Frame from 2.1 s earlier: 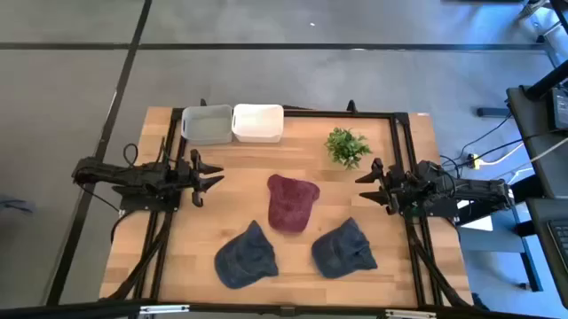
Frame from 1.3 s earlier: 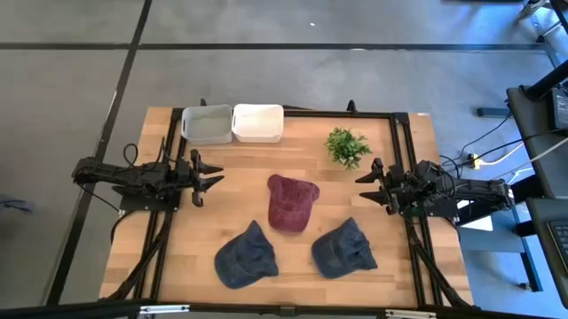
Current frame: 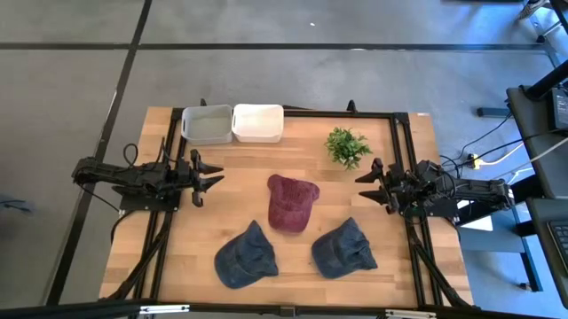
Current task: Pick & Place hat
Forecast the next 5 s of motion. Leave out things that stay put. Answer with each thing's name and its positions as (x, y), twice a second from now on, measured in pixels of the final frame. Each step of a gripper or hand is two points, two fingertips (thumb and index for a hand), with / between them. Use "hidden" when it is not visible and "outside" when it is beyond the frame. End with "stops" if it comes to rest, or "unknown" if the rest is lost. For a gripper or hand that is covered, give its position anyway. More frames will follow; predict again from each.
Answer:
robot's left gripper: (224, 170)/(224, 176) (224, 170)/(224, 176) (219, 160)/(220, 165) (217, 153)/(219, 160) (216, 152)/(217, 162) (218, 145)/(221, 152) (274, 150)/(275, 160) (301, 170)/(301, 180) (296, 175)/(296, 184) (290, 180)/(290, 190) (288, 182)/(288, 186)
robot's right gripper: (359, 192)/(355, 181) (357, 167)/(358, 159) (359, 161)/(362, 152) (360, 158)/(364, 149) (362, 152)/(369, 144) (366, 146)/(374, 140) stops

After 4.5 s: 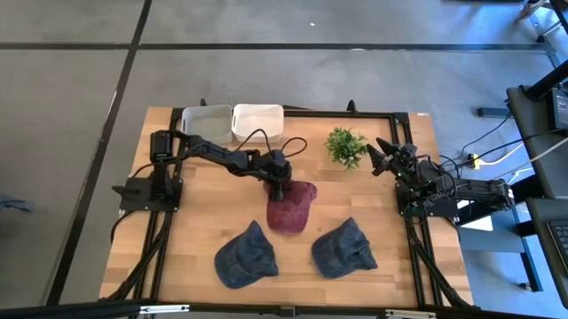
maroon cap: (289, 204) (288, 204) (286, 204) (267, 179) (236, 137) (214, 113) (208, 115) (208, 114) stops
robot's left gripper: (290, 180)/(290, 190) (288, 182)/(288, 186) (289, 182)/(289, 182) (276, 158)/(276, 158) (234, 117)/(234, 117) (206, 94)/(206, 94) (207, 97)/(208, 97) (208, 92)/(208, 92) (209, 87)/(209, 87) (204, 83)/(204, 83) (202, 87)/(203, 89)

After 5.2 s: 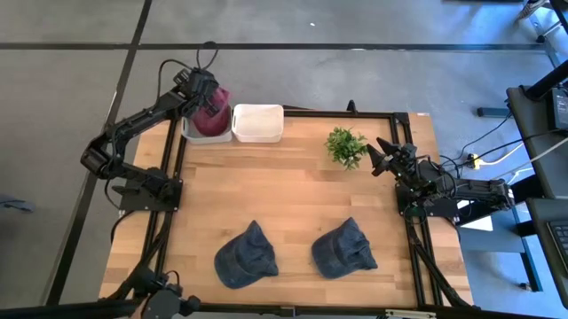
human hand: (150, 308)/(147, 296) (142, 315)/(136, 306) outside outside outside outside outside outside outside outside outside
robot's left gripper: (201, 87)/(203, 89) (194, 80)/(200, 86) (238, 113)/(242, 120) (259, 203)/(257, 211) (253, 231)/(255, 239) (253, 223)/(256, 231) (259, 232)/(258, 242) (277, 235)/(272, 246) (277, 238)/(270, 250) (276, 241)/(268, 252) (271, 247)/(264, 257)

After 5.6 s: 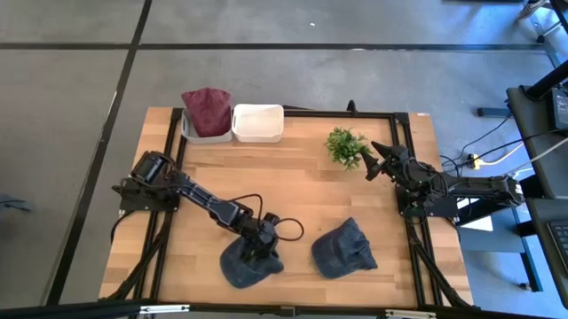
dark blue cap: (249, 260) (252, 202) (256, 145) (258, 111) stops
robot's left gripper: (273, 246)/(272, 248) (276, 192)/(276, 193) (258, 104)/(259, 104) (258, 92)/(259, 92) (265, 96)/(266, 97) (263, 93)/(264, 95) (258, 88)/(261, 94) (266, 94)/(272, 101) (299, 165)/(300, 174) (284, 210)/(284, 219) (284, 203)/(284, 212)
robot's right gripper: (361, 150)/(371, 143) (361, 150)/(371, 143) (361, 150)/(371, 143) (361, 150)/(371, 143) (361, 150)/(371, 143) (361, 150)/(371, 143) (361, 150)/(371, 143) (359, 152)/(365, 145) (356, 166)/(357, 155) (356, 169)/(356, 157) (349, 176)/(354, 165)

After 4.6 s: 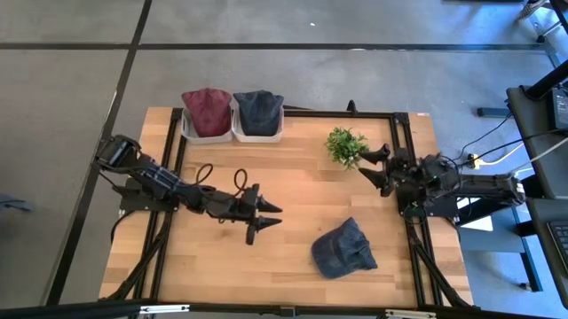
robot's left gripper: (282, 211)/(282, 221) (284, 202)/(284, 211) (285, 196)/(286, 204) stops
robot's right gripper: (358, 168)/(358, 154) (349, 190)/(354, 179) (360, 243)/(370, 234) (369, 261)/(383, 254) (363, 257)/(379, 253) (361, 265)/(375, 259) (358, 260)/(373, 258) (359, 255)/(375, 254) (357, 253)/(373, 250) (363, 251)/(373, 248) (367, 247)/(368, 247)

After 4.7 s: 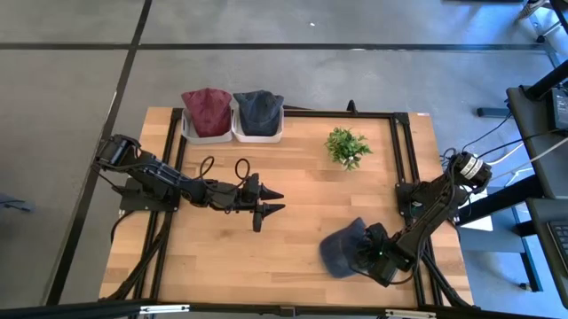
dark blue cap: (346, 250) (338, 245) (329, 239) (315, 234) (299, 219) (299, 224) (294, 222) (289, 220) (287, 219) (285, 217) (284, 214)
robot's left gripper: (284, 197)/(285, 205) (284, 197)/(285, 206) (248, 236)/(236, 243) (241, 250)/(228, 257) (255, 245)/(244, 252) (275, 216)/(269, 226) (288, 203)/(285, 212) (286, 198)/(284, 206) (285, 198)/(283, 206) (286, 196)/(285, 204) (286, 199)/(286, 199)
robot's right gripper: (366, 250)/(371, 248) (363, 243)/(363, 242) (352, 233)/(352, 233) (334, 222)/(334, 222) (311, 207)/(311, 207) (309, 215)/(309, 215) (304, 215)/(304, 215) (296, 208)/(296, 208) (295, 204)/(295, 204) stops

